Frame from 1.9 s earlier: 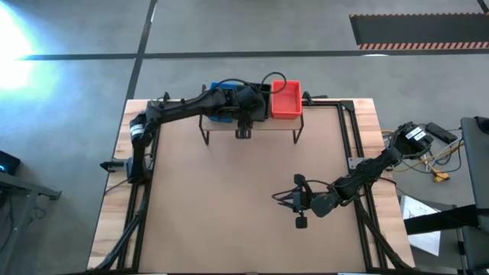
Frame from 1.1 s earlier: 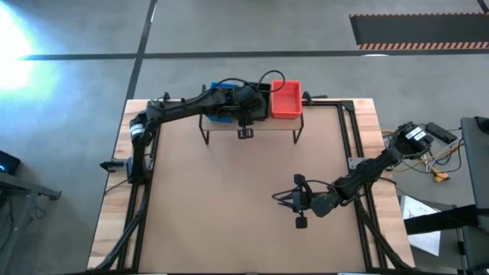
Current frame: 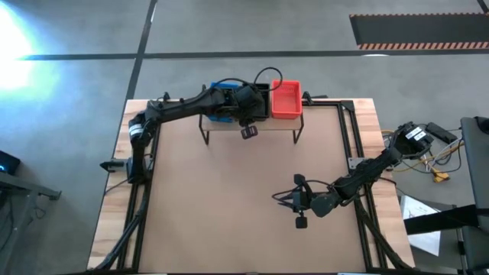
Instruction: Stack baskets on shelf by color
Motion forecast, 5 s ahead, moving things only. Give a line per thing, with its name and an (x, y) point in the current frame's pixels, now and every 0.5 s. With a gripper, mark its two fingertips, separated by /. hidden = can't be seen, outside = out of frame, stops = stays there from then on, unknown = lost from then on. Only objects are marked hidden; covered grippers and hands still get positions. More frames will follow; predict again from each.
robot's left gripper: (251, 113)/(252, 115) (250, 112)/(251, 114) (249, 108)/(251, 111) (214, 100)/(217, 104) (220, 108)/(221, 109) (223, 108)/(223, 109) (216, 118)/(216, 119) (217, 131)/(217, 132) (201, 135)/(202, 136) (193, 143)/(193, 144) (193, 147)/(193, 147)
robot's right gripper: (278, 203)/(278, 201) (278, 203)/(278, 201) (278, 203)/(278, 201) (278, 203)/(278, 200) (278, 203)/(278, 201) (278, 200)/(278, 198) (298, 179)/(298, 176) (309, 160)/(309, 160) (310, 168)/(309, 168) stops

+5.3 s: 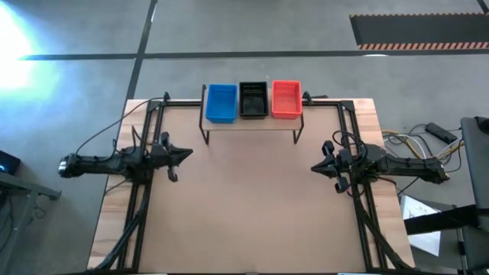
robot's left gripper: (193, 152)/(193, 152) (195, 160)/(195, 160) (198, 163)/(198, 163) (200, 165)/(200, 165) (200, 166)/(200, 166) (193, 158)/(193, 158) (194, 166)/(194, 166) stops
robot's right gripper: (310, 170)/(310, 170) (309, 171)/(309, 171) (308, 163)/(308, 163) (307, 158)/(307, 158) stops

